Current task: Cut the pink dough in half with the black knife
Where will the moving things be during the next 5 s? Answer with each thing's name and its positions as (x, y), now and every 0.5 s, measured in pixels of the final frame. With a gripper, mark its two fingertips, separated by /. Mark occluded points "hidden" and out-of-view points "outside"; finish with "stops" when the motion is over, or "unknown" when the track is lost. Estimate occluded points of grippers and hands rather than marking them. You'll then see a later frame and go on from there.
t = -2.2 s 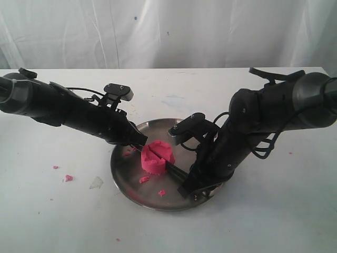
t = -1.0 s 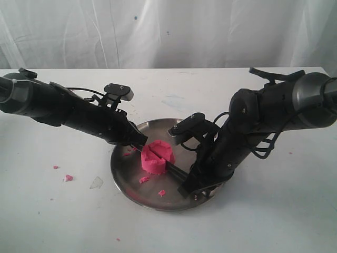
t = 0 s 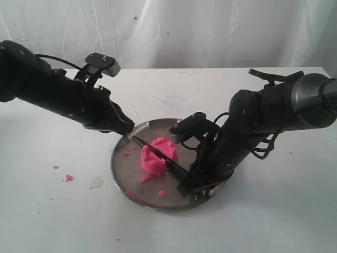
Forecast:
black knife: (171, 164) (171, 164) (169, 165) (164, 169) (159, 173) (170, 166) (180, 161) (180, 160) (177, 152) (180, 118) (245, 67)
pink dough: (159, 156) (159, 156) (159, 157) (157, 160) (155, 163) (157, 161) stops
robot's left gripper: (131, 128)/(133, 128) (109, 143)/(111, 143) (114, 130)/(116, 130) stops
robot's right gripper: (194, 190)/(200, 185) (194, 191)/(201, 186) (194, 192)/(201, 187) (194, 193)/(200, 188) (184, 204)/(190, 197) (188, 198)/(195, 192) (203, 187)/(209, 182) (202, 187)/(209, 181) (200, 184)/(207, 179) (196, 142)/(204, 136) (256, 92)/(266, 86)

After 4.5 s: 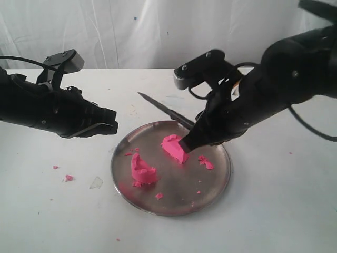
black knife: (180, 118) (245, 67) (217, 137) (208, 141) (200, 150) (199, 158) stops
robot's right gripper: (196, 142)/(204, 136) (256, 92)/(266, 86) (228, 151)/(237, 148) (219, 166)/(228, 163) (212, 174)/(220, 170) (206, 171)/(223, 163) (304, 131)/(304, 131) outside outside outside outside

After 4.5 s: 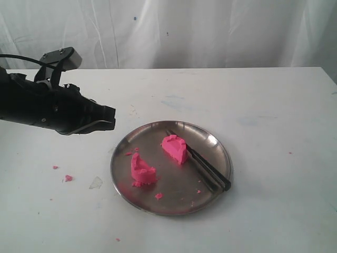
robot's left gripper: (113, 125)/(114, 125) (112, 124)/(114, 123) outside outside outside outside outside outside stops

